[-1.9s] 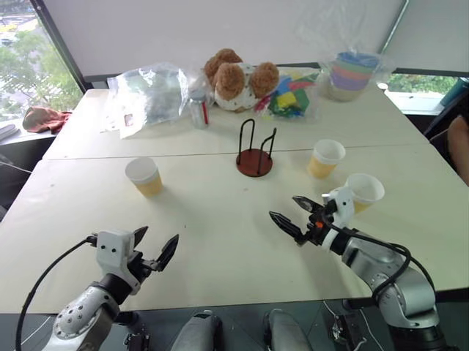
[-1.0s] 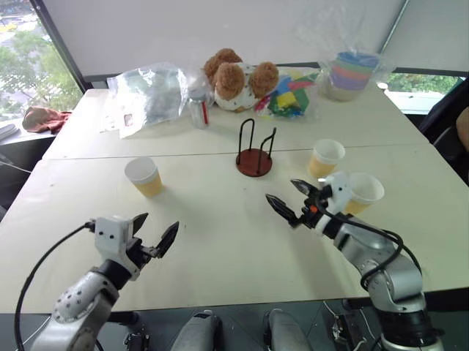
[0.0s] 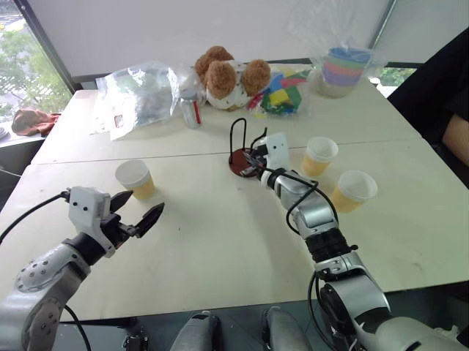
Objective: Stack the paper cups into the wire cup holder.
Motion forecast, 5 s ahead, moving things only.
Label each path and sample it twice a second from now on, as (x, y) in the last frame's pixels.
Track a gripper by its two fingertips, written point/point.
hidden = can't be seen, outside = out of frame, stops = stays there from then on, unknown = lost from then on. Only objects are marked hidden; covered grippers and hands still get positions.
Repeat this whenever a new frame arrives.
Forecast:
wire cup holder with round wooden base: (246, 152) (236, 184) (232, 204) stops
yellow and white paper cup: (354, 192) (354, 192) (354, 192) (354, 192) (354, 192) (352, 193) (319, 106) (256, 144) (235, 162) (233, 187) (229, 197)
left gripper: (133, 191)/(164, 203) (147, 218)/(173, 237) (156, 216)/(180, 238) (193, 222)/(208, 253) (194, 207)/(209, 240) (190, 203)/(206, 235) (177, 206)/(192, 238) (170, 210)/(187, 241) (173, 211)/(191, 243) (176, 208)/(195, 239) (181, 188)/(199, 224)
right gripper: (246, 150)/(243, 152) (238, 181)/(236, 184) (243, 184)/(226, 209) (324, 167)/(316, 201) (355, 174)/(350, 207) (349, 192)/(346, 204) (323, 111)/(318, 124) (265, 147)/(261, 160) (243, 155)/(243, 169) (250, 132)/(258, 157) (287, 136)/(294, 162)

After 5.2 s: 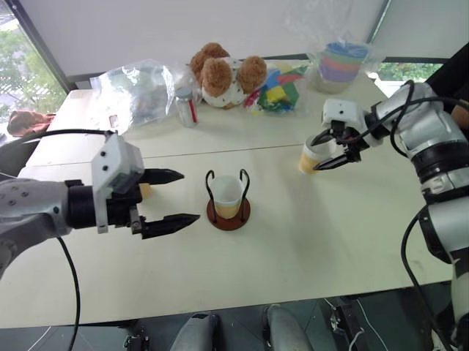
yellow and white paper cup: (317, 154) (317, 154) (277, 154) (229, 151) (222, 173) (224, 191) (227, 191) (227, 191) (231, 190) stops
yellow and white paper cup: (132, 180) (132, 180) (130, 181) (127, 182) (126, 182) (128, 181) (132, 180) (131, 179) (149, 146) (168, 113) (211, 135)
left gripper: (185, 176)/(200, 216) (188, 177)/(202, 215) (180, 186)/(195, 223) (171, 197)/(187, 231) (172, 200)/(190, 233) (137, 182)/(155, 216) (96, 164)/(111, 197) (125, 167)/(130, 199) (146, 147)/(151, 165) (168, 127)/(172, 131) (209, 146)/(213, 152)
right gripper: (311, 145)/(313, 169) (313, 153)/(311, 171) (280, 158)/(277, 168) (239, 152)/(236, 170) (227, 163)/(233, 183) (235, 145)/(249, 170) (261, 115)/(266, 141) (274, 133)/(270, 158) (283, 140)/(277, 164) (291, 146)/(284, 170) (305, 158)/(298, 182)

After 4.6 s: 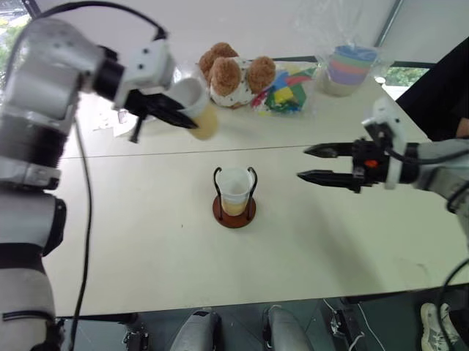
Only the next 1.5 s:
wire cup holder with round wooden base: (234, 201) (231, 201) (228, 201) (224, 202)
yellow and white paper cup: (234, 195) (231, 195) (228, 195) (224, 196)
yellow and white paper cup: (234, 189) (231, 190) (228, 191) (224, 192)
yellow and white paper cup: (193, 108) (216, 141) (224, 165) (223, 184)
left gripper: (192, 121)/(199, 127) (213, 152)/(217, 158) (208, 142)/(213, 154) (186, 105)/(194, 126)
right gripper: (303, 151)/(297, 174) (306, 160)/(298, 184) (308, 158)/(297, 179) (308, 149)/(294, 163)

